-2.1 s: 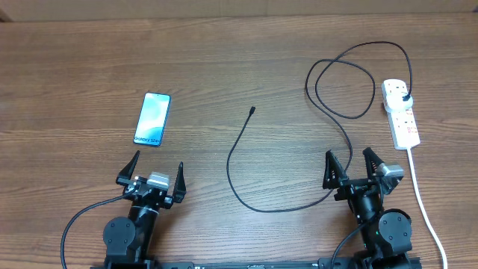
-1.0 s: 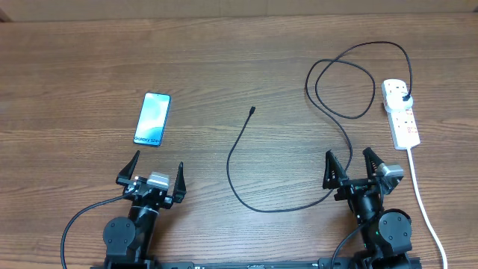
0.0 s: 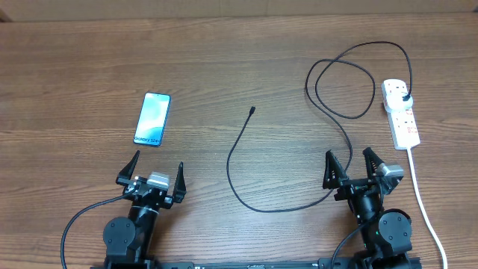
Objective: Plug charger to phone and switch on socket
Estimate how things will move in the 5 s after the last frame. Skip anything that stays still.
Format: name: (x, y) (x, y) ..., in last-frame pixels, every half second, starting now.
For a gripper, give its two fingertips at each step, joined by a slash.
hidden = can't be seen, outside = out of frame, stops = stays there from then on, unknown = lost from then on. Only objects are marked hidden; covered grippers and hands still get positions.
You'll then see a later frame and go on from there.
robot's left gripper: (140, 153)/(180, 163) (140, 153)/(180, 163) (140, 153)/(180, 163) (140, 153)/(180, 163) (135, 153)/(176, 162) (135, 154)/(176, 162) (144, 153)/(184, 163) (141, 153)/(182, 164) (133, 147)/(178, 159) (136, 119)/(180, 133) (135, 73)/(179, 90)

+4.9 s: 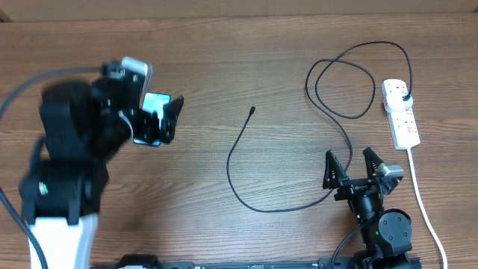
blue-screen Galaxy smartphone: (152, 119) (152, 119) (152, 119) (152, 119) (152, 119) (152, 119) (153, 120) (153, 120) (154, 121) (157, 123) (169, 127)
robot's left gripper: (135, 82)/(180, 99) (138, 70)/(180, 85) (131, 75)/(174, 81) (134, 88)/(172, 88) (139, 106)/(174, 105) (135, 109)/(169, 107) (136, 110)/(169, 108) (138, 109)/(170, 109) (140, 113)/(172, 114) (144, 122)/(170, 120) (158, 127)/(180, 116)

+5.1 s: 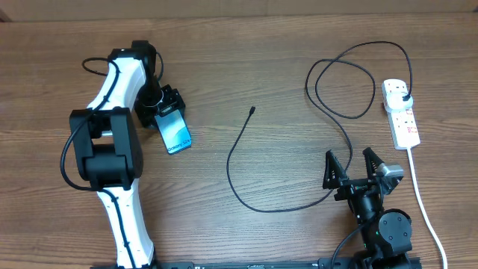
blue-screen Galaxy smartphone: (171, 128) (180, 127) (188, 127) (192, 127) (192, 127) (191, 128) (190, 128) (189, 129) (190, 123) (196, 112) (202, 100)
robot's left gripper: (160, 128)/(183, 115) (176, 126)/(202, 118) (177, 126)/(208, 118) (177, 122)/(209, 117) (177, 123)/(209, 118) (176, 128)/(204, 122) (175, 129)/(203, 124) (177, 128)/(201, 124) (178, 125)/(202, 120) (180, 108)/(205, 102) (192, 101)/(217, 92)

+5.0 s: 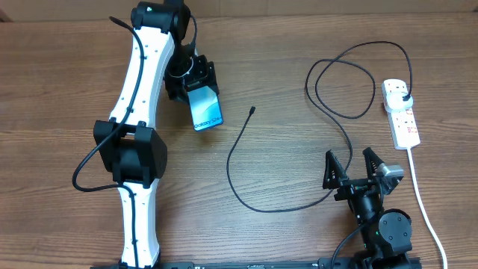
blue-screen Galaxy smartphone: (202, 100) (221, 95) (239, 88) (247, 83) (250, 80) (253, 76) stops
robot's left gripper: (192, 101)/(217, 92) (212, 99)/(234, 85) (234, 92)/(250, 72) (240, 90)/(253, 66) (240, 90)/(253, 65) (245, 88)/(255, 58) (250, 82)/(257, 50) stops
robot's right gripper: (329, 153)/(365, 149) (329, 153)/(365, 149) (329, 153)/(365, 149) (329, 153)/(365, 149) (329, 153)/(365, 149) (329, 153)/(365, 149) (329, 153)/(365, 149) (329, 153)/(365, 149) (327, 154)/(362, 150) (329, 160)/(363, 157) (311, 141)/(345, 133)

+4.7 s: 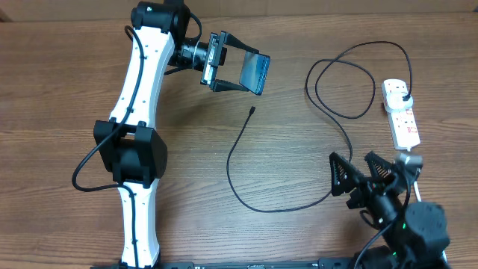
blue-screen Galaxy smartphone: (255, 72) (253, 76) (238, 86) (230, 89) (229, 90) (234, 92) (239, 95) (240, 95) (241, 95) (247, 92) (271, 80)
robot's left gripper: (249, 84)/(257, 51) (247, 87)/(255, 56) (230, 96)/(243, 69) (222, 99)/(234, 74) (221, 99)/(234, 74) (229, 102)/(242, 78) (234, 105)/(248, 80) (234, 105)/(249, 80) (234, 104)/(249, 80) (232, 109)/(251, 76) (243, 92)/(263, 68)
robot's right gripper: (331, 154)/(366, 151) (300, 128)/(333, 119) (280, 121)/(302, 115) (253, 105)/(270, 107) (243, 93)/(258, 99) (242, 95)/(254, 100) (245, 96)/(252, 99) (247, 97)/(250, 99) (248, 98)/(249, 98) (251, 96)/(251, 96) (283, 87)/(283, 87)

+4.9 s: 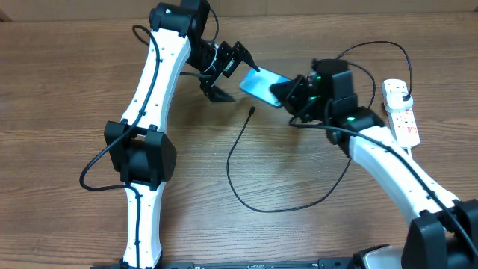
blue-screen Galaxy smartphone: (267, 87) (283, 63) (300, 40) (297, 29) (286, 22) (282, 19) (281, 18) (281, 18) (280, 17) (253, 32) (212, 58)
robot's left gripper: (236, 98)/(259, 70) (250, 84)/(271, 64) (259, 61)/(276, 44) (270, 22)/(284, 1) (270, 15)/outside (275, 12)/outside (276, 9)/outside (278, 5)/(280, 2) (278, 5)/(279, 4) (260, 21)/(260, 21) (204, 54)/(205, 53)
robot's right gripper: (273, 89)/(273, 89) (305, 74)/(305, 74) (312, 54)/(312, 54) (288, 34)/(288, 34) (285, 33)/(285, 33) (283, 29)/(283, 29) (281, 30)/(281, 30) (282, 28)/(282, 28) (282, 25)/(280, 33) (280, 46)/(282, 67) (295, 93)/(319, 116)

